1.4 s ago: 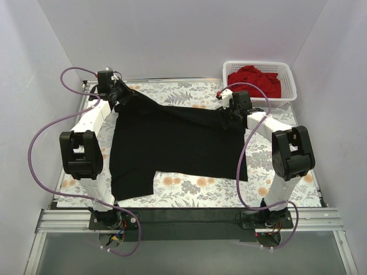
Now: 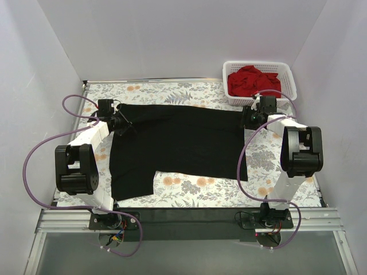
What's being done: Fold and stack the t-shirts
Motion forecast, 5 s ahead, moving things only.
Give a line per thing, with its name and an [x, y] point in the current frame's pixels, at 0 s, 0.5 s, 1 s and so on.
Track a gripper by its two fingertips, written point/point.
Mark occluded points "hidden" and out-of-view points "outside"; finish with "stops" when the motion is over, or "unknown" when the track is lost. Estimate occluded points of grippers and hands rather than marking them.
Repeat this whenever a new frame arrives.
robot's left gripper: [132, 129]/[134, 127] [132, 129]/[133, 127] [129, 127]/[131, 126] [131, 133]/[133, 131] [128, 152]/[137, 140] [114, 139]/[121, 128] [112, 139]/[121, 129] [112, 139]/[119, 133] [130, 135]/[135, 133] [121, 131]/[134, 126] [117, 151]/[129, 142]
robot's right gripper: [237, 126]/[245, 127] [237, 129]/[241, 130] [244, 128]/[245, 128] [237, 125]/[245, 126] [208, 126]/[216, 124] [200, 136]/[208, 134] [201, 140]/[209, 139] [201, 141]/[209, 139] [202, 140]/[209, 139] [202, 140]/[209, 139] [207, 151]/[214, 151]

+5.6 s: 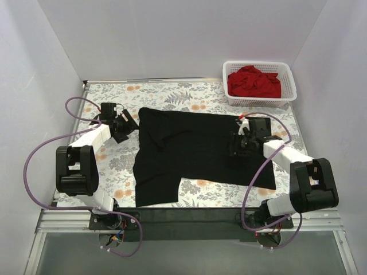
robot's left gripper: [129, 138]/[140, 128] [137, 131]/[144, 126] [142, 130]/[145, 128] [136, 127]/[138, 126] [120, 135]/[133, 126] [129, 155]/[135, 152] [141, 148]/[144, 147] [155, 156]/[165, 156] [149, 142]/[161, 137] [135, 140]/[142, 134] [142, 142]/[147, 137]
robot's right gripper: [224, 153]/[232, 153] [163, 170]/[167, 162] [164, 198]/[164, 188] [176, 212]/[174, 204] [170, 200]/[170, 191] [171, 176]/[175, 167] [179, 169]/[185, 162] [188, 162]/[195, 155] [184, 166]/[189, 158] [172, 181]/[175, 173] [169, 188]/[171, 181]

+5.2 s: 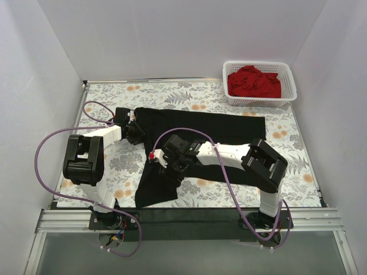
black t-shirt: [198, 152] [197, 152] [192, 152] [186, 157] stops
robot's left gripper: [144, 141]/[148, 138] [141, 135]/[143, 134] [130, 136]/[133, 135] [121, 133]/[125, 131] [117, 142]/[127, 136] [118, 153]/[125, 149] [112, 116]/[125, 108] [120, 121]/[130, 116] [119, 117]/[126, 114] [121, 117]/[128, 114] [123, 120]/[129, 118]
robot's right gripper: [168, 190]/[170, 184] [169, 193]/[170, 188] [176, 197]/[176, 192] [183, 201]/[183, 196] [183, 201]/[183, 196] [184, 202]/[184, 197] [178, 172]/[180, 165] [178, 125]/[184, 119] [182, 121]/[188, 117] [186, 127]/[193, 124] [189, 128]/[195, 125]

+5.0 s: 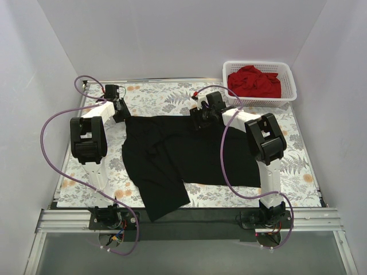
robot's left gripper: [123, 121]/[129, 118] [124, 122]/[130, 119] [123, 122]/[125, 120] [110, 113]/[115, 107] [109, 122]/[117, 113] [118, 126]/[127, 118] [124, 120]/[130, 116] [128, 116]/[131, 115] [109, 115]/[121, 108] [127, 111]/[135, 106] [131, 114]/[137, 111]
robot's right gripper: [189, 128]/[195, 125] [189, 128]/[195, 125] [190, 128]/[196, 125] [192, 126]/[198, 125] [195, 125]/[200, 124] [198, 124]/[204, 123] [199, 123]/[205, 123] [201, 123]/[206, 123] stops

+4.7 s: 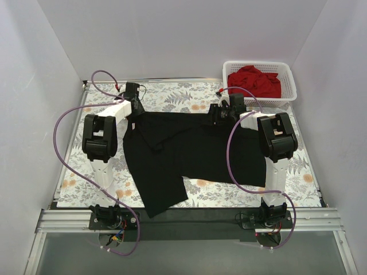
robot's left gripper: [131, 117]/[139, 113] [130, 113]/[135, 111] [132, 114]/[137, 112] [131, 111]/[133, 110] [126, 119]/[128, 117] [118, 113]/[124, 104] [132, 110]/[137, 107] [136, 113]/[138, 112] [122, 116]/[125, 112] [123, 109]/[130, 101] [139, 108]/[146, 105]
robot's right gripper: [202, 123]/[208, 123] [202, 123]/[208, 123] [203, 123]/[208, 123] [204, 123]/[209, 123] [205, 123]/[211, 124] [206, 123]/[211, 124] [206, 124]/[211, 124] [208, 124]/[213, 124] [210, 124]/[215, 124] stops

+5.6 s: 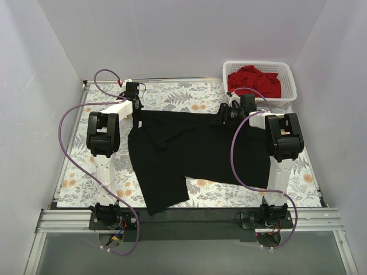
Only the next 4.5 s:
robot's left gripper: [134, 109]/[136, 108] [126, 110]/[127, 108] [109, 109]/[112, 102] [135, 116]/[147, 106] [154, 145]/[166, 136] [157, 146]/[167, 138] [161, 139]/[163, 138] [162, 132]/[163, 131] [162, 127]/[164, 126] [160, 109]/[162, 108]
robot's right gripper: [211, 123]/[216, 124] [211, 123]/[216, 124] [212, 123]/[217, 124] [215, 126]/[222, 127] [222, 133]/[232, 133] [254, 133]/[263, 138] [271, 135]/[278, 142] [272, 137]/[278, 144] [274, 139]/[274, 140] [279, 122]/[280, 123]

